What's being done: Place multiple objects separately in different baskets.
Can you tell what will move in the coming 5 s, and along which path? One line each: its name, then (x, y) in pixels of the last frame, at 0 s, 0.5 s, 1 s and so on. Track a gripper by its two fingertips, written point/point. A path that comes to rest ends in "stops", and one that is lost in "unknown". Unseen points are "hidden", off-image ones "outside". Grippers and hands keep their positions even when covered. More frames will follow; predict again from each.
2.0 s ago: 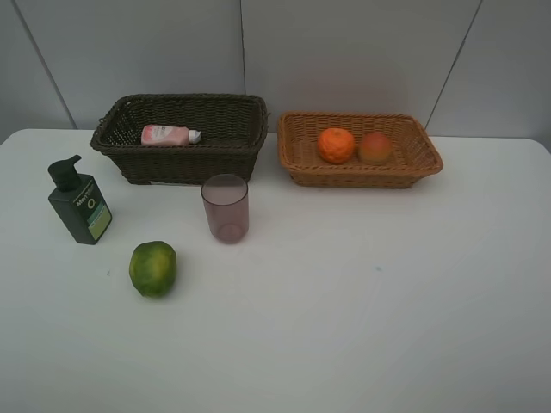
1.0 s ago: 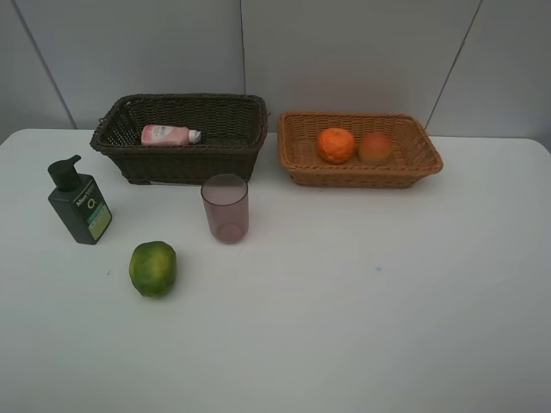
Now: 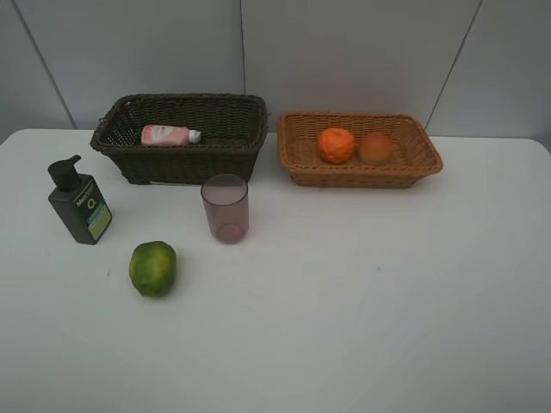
dark green pump bottle: (80, 203) (80, 203) (80, 203) (80, 203) (80, 203) (80, 203) (82, 205) (82, 205) (79, 182) (97, 121) (145, 89)
gripper: outside outside (0, 152)/(8, 158) (2, 163)/(55, 170) (42, 183)/(101, 189) (53, 190)/(109, 195) (67, 197)/(97, 200) (67, 197)/(97, 200) (63, 172)/(94, 175) (81, 109)/(113, 110) (131, 81)/(160, 81)

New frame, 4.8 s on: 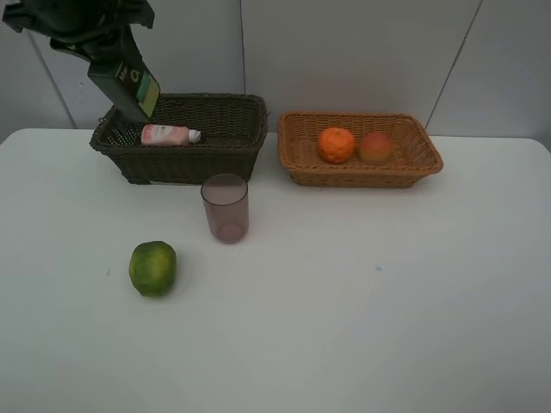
dark green pump bottle: (123, 80) (169, 99) (195, 121) (199, 134) (198, 135) (198, 135) (198, 135) hidden hidden hidden hidden
gripper: (107, 69)/(139, 69) (156, 93)/(183, 93) (184, 117)/(208, 117) (184, 128)/(215, 127) (168, 104)/(213, 104) (135, 78)/(190, 81) (97, 134)/(157, 141) (105, 181)/(163, 187) (138, 186)/(195, 189) (170, 191)/(225, 190) (173, 199)/(226, 196)

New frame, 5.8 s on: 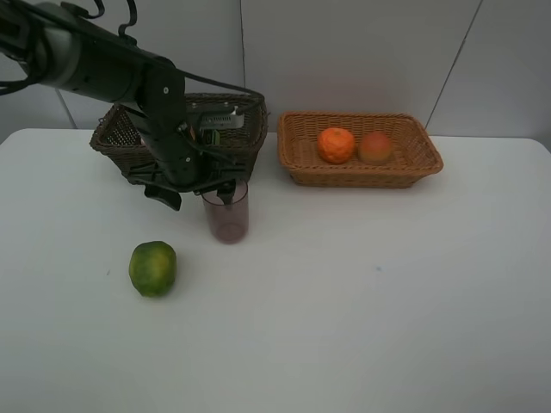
translucent purple cup: (226, 208) (222, 210) (220, 209) (214, 184) (208, 150) (201, 117) (158, 70) (128, 79) (141, 120) (142, 126) (139, 129)
gripper: (177, 210)/(228, 205) (191, 214)/(213, 210) (197, 214)/(207, 212) (192, 186)/(201, 184) (184, 149)/(195, 147) (177, 112)/(188, 111) (132, 69)/(143, 67) (104, 83)/(114, 80) (123, 122)/(132, 120) (118, 123)/(142, 121) (99, 114)/(148, 112)

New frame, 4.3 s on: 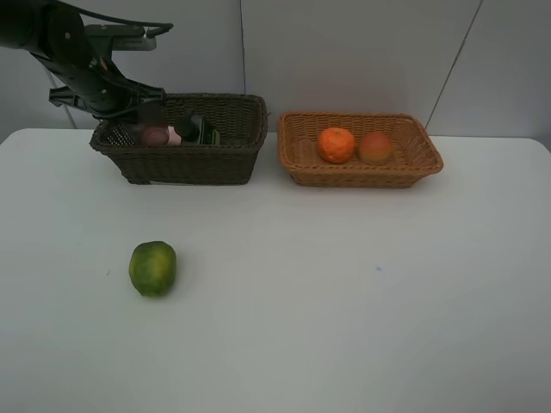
gripper: (126, 125)/(136, 123) (105, 118)/(151, 117) (88, 106)/(142, 105) (84, 136)/(141, 136) (87, 195)/(147, 195) (91, 251)/(154, 251) (109, 260)/(170, 262) (117, 270)/(176, 272) (123, 274)/(176, 275) (126, 273)/(176, 274) (127, 271)/(176, 272)

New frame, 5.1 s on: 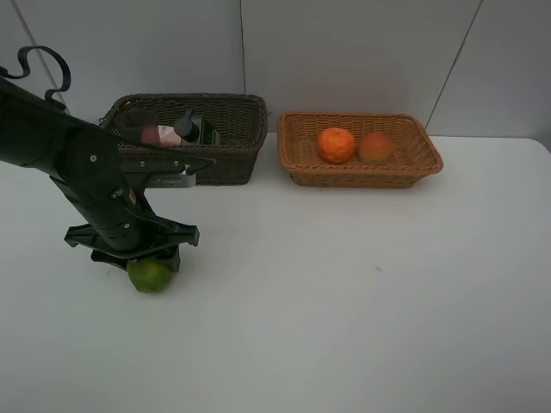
green mango: (151, 267) (156, 249) (264, 174) (326, 118) (310, 132) (310, 145) (309, 148) stops
gripper: (127, 271)/(176, 272) (133, 250)/(184, 258) (240, 175)/(288, 187) (307, 118)/(349, 122) (294, 132)/(326, 138) (292, 142)/(327, 148) (220, 124)/(265, 129) (130, 99)/(188, 103) (76, 83)/(141, 87) outside outside

